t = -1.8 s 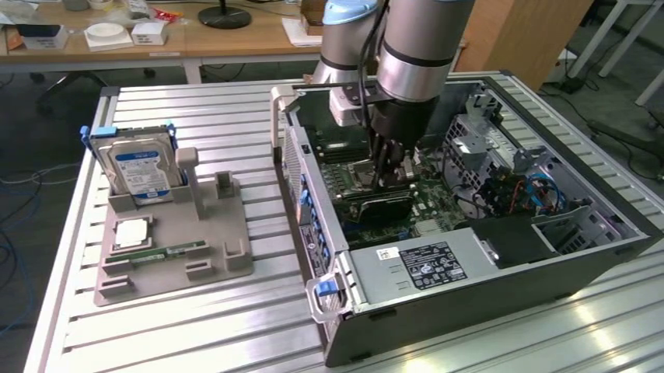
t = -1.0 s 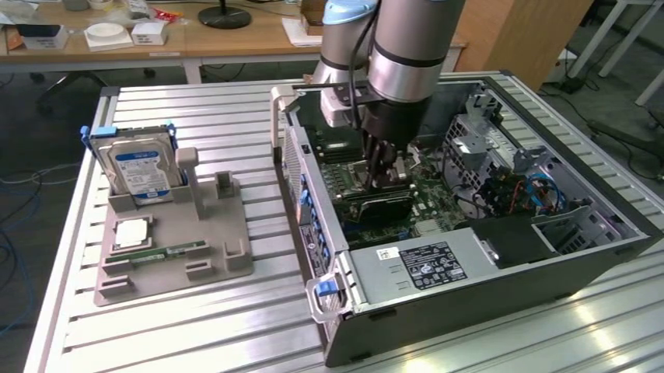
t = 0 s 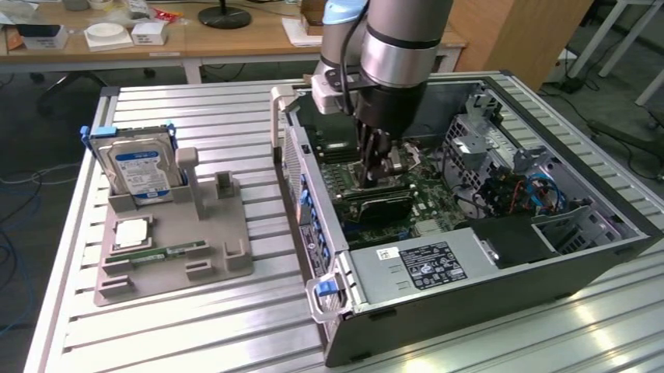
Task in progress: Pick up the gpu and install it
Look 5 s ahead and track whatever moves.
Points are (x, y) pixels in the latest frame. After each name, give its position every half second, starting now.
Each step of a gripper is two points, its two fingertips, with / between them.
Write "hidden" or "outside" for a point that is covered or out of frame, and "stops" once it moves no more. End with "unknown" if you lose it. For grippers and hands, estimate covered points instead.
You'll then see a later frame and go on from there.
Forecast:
gripper: (367, 187)/(367, 187) (358, 187)/(358, 188) (349, 187)/(349, 187) (340, 186)/(340, 186) (332, 184)/(332, 184) (329, 185)/(329, 185) stops

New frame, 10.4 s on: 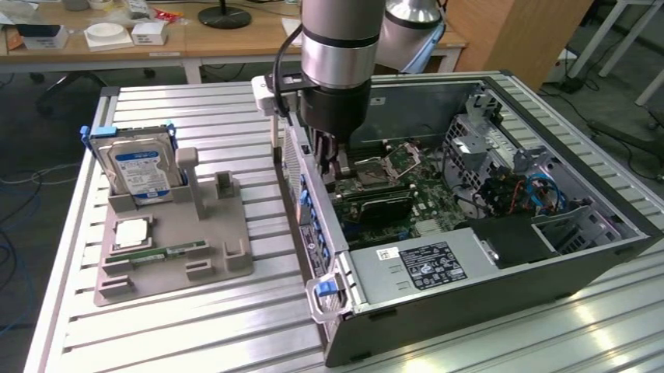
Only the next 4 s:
gripper: (325, 193)/(325, 193) (325, 193)/(325, 193) (327, 194)/(327, 194) (329, 193)/(329, 193) (333, 193)/(333, 193) (338, 192)/(338, 192) (341, 191)/(341, 192) stops

